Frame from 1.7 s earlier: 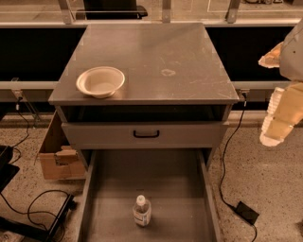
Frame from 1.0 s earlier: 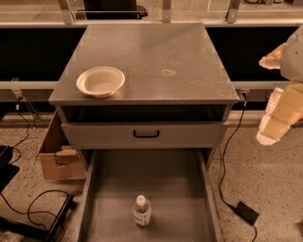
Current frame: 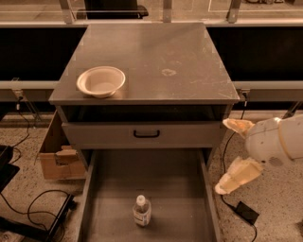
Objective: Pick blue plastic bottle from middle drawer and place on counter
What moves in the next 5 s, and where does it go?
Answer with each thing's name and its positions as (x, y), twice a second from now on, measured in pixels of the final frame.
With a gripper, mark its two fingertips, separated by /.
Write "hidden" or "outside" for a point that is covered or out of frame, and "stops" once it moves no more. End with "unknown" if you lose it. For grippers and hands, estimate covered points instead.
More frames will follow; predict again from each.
clear plastic bottle: (142, 211) (142, 211) (142, 211) (142, 211) (142, 211) (142, 211) (142, 211) (142, 211) (142, 211) (142, 211) (147, 201)
robot gripper: (217, 190)/(224, 122) (200, 189)/(209, 127) (193, 188)/(204, 128) (186, 202)/(196, 143) (175, 211)/(183, 155) (165, 217)/(170, 164) (160, 223)/(162, 173) (150, 229)/(151, 179) (140, 227)/(139, 187) (135, 221)/(135, 194) (138, 206)/(140, 185)

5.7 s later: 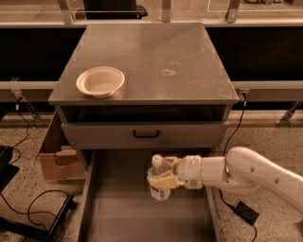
clear plastic bottle: (159, 179) (174, 135) (189, 91) (198, 61) (196, 58) (194, 33) (196, 20) (195, 21) (191, 26) (187, 31) (185, 33)
robot gripper: (148, 180)/(152, 163) (162, 134)/(167, 118) (175, 87)/(181, 73) (184, 55)/(190, 43) (182, 51)/(188, 40) (180, 22)/(186, 13) (182, 9)/(189, 2) (184, 13)/(191, 5) (181, 17)/(188, 10) (177, 23)/(185, 16) (175, 25)/(183, 17)

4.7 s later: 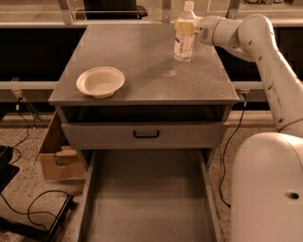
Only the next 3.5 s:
robot gripper: (176, 25)/(183, 17) (174, 25)/(182, 17) (172, 25)/(181, 17) (167, 28)/(182, 17) (164, 31)/(185, 16) (176, 30)/(198, 12) (203, 28)/(225, 5) (213, 25)/(235, 0)

